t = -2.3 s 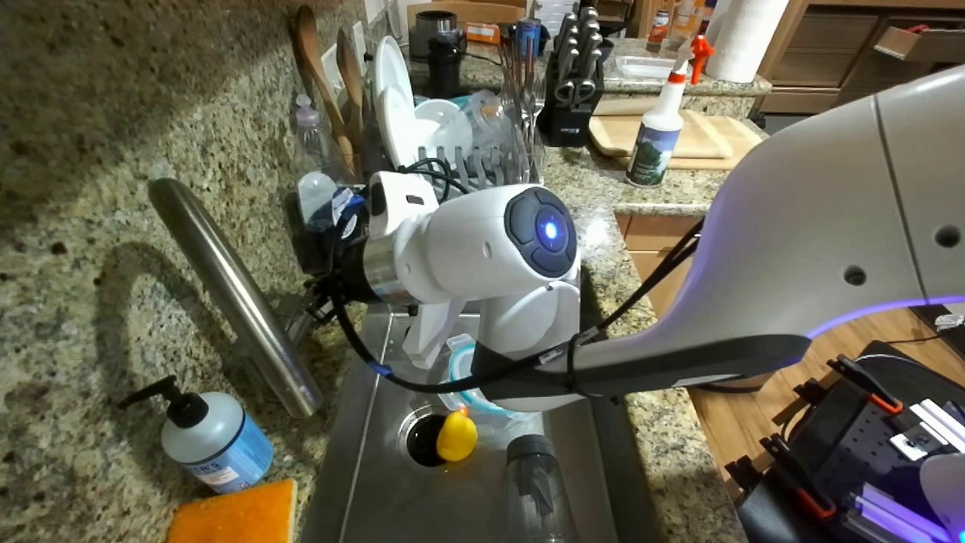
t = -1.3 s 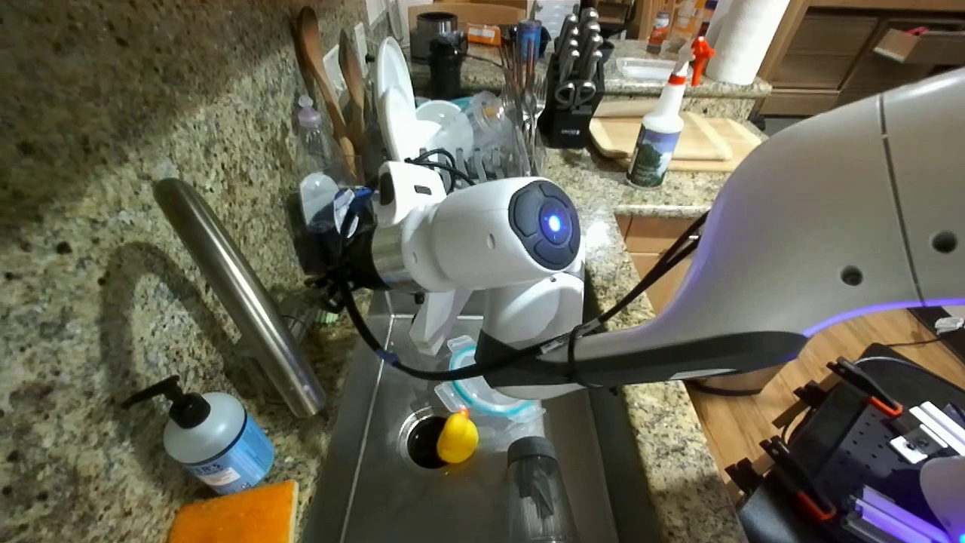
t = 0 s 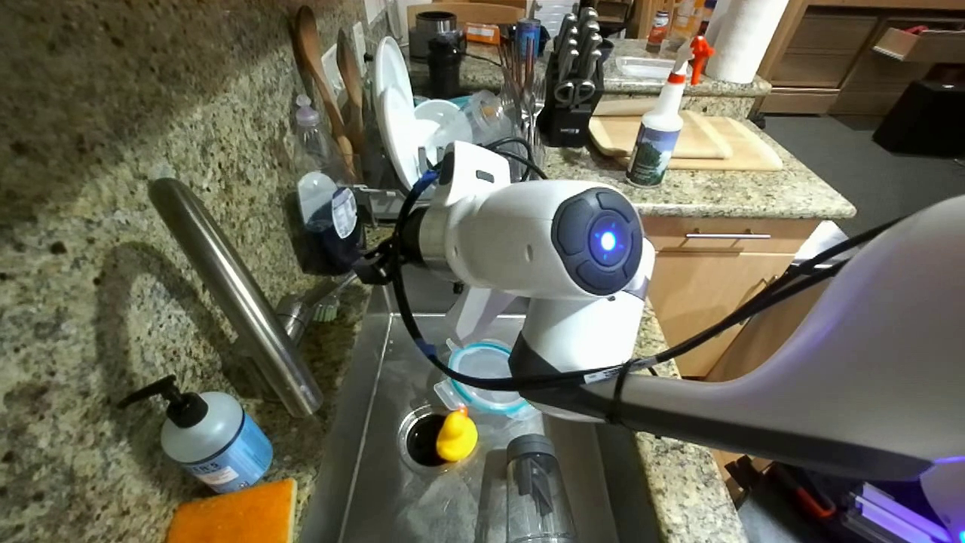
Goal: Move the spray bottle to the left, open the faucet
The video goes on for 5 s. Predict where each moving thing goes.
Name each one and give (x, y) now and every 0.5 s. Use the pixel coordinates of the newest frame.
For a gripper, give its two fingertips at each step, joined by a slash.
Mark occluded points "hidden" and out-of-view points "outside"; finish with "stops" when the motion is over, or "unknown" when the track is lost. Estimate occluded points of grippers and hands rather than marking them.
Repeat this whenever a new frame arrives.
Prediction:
gripper: (413, 218)/(365, 256) (396, 226)/(342, 255) (396, 230)/(339, 255) (380, 243)/(316, 265) (375, 198)/(298, 184) (427, 308)/(361, 305) (451, 350)/(383, 346) (508, 297)/(439, 302) (498, 251)/(443, 276) (378, 276)/(317, 304) (354, 304)/(290, 331)

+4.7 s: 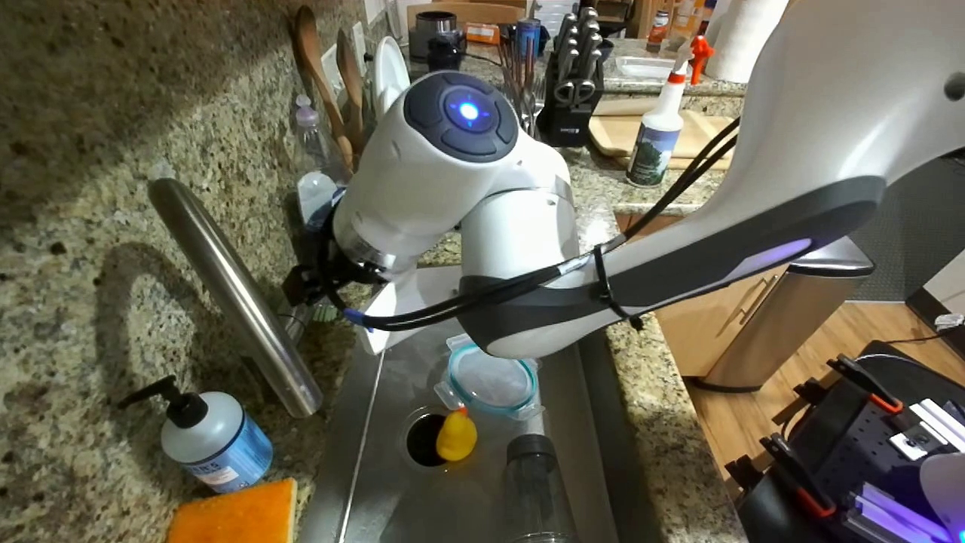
gripper: (369, 272)/(308, 298) (379, 319)/(315, 342) (456, 279)/(404, 309) (478, 228)/(441, 272) (392, 244)/(350, 285) (380, 259)/(336, 299) (381, 270)/(336, 305) (388, 261)/(352, 298) (360, 253)/(321, 289) (362, 265)/(318, 296) (360, 256)/(311, 285)

